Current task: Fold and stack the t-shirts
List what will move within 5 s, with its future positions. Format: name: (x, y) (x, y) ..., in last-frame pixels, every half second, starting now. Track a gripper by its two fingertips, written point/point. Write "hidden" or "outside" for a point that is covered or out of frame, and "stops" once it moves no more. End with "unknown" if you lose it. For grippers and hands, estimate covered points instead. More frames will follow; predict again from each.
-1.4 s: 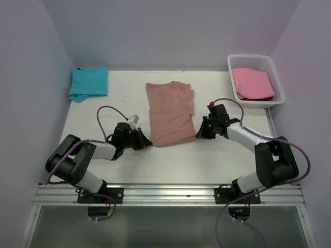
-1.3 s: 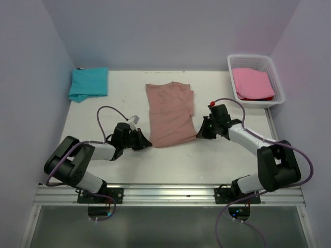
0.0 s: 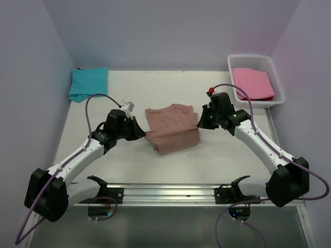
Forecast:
dusty pink t-shirt: (173, 128) (172, 112) (172, 107) (173, 105) (173, 106) (175, 112) (176, 114) (173, 112) (146, 94) (115, 82) (96, 59)
robot's left gripper: (145, 134)/(145, 134) (149, 103)/(149, 103) (122, 85)/(137, 79) (133, 108)/(145, 103) (146, 120)/(157, 114) (151, 117)/(162, 111) (162, 114)/(173, 108) (170, 114)/(170, 114) (155, 102)/(155, 101) (111, 77)/(112, 77) (91, 43)/(91, 42)
robot's right gripper: (199, 125)/(199, 125) (191, 98)/(191, 98) (190, 89)/(203, 92) (187, 86)/(187, 86) (177, 103)/(177, 103) (179, 113)/(179, 113) (178, 115)/(178, 115) (178, 115)/(178, 115) (177, 105)/(182, 106) (185, 124)/(191, 124) (189, 135)/(195, 135)

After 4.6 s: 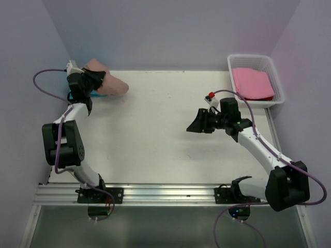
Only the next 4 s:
dusty pink t-shirt: (104, 80) (92, 54) (89, 61) (94, 83) (94, 83) (94, 83) (93, 83) (95, 85) (92, 84)
robot's left gripper: (104, 73)/(104, 72) (85, 33)/(85, 32) (88, 82)/(88, 82) (85, 91)/(89, 80) (76, 72)/(81, 58) (87, 72)/(87, 72) (94, 85)/(94, 85) (93, 75)/(101, 64) (134, 98)/(145, 97)
robot's right gripper: (187, 130)/(193, 130) (191, 136)/(196, 137) (192, 136)/(198, 137) (193, 136)/(199, 136) (192, 136)/(199, 136) (196, 139)/(198, 139) (195, 140)/(197, 140) (194, 138)/(203, 137) (200, 134)/(214, 132)

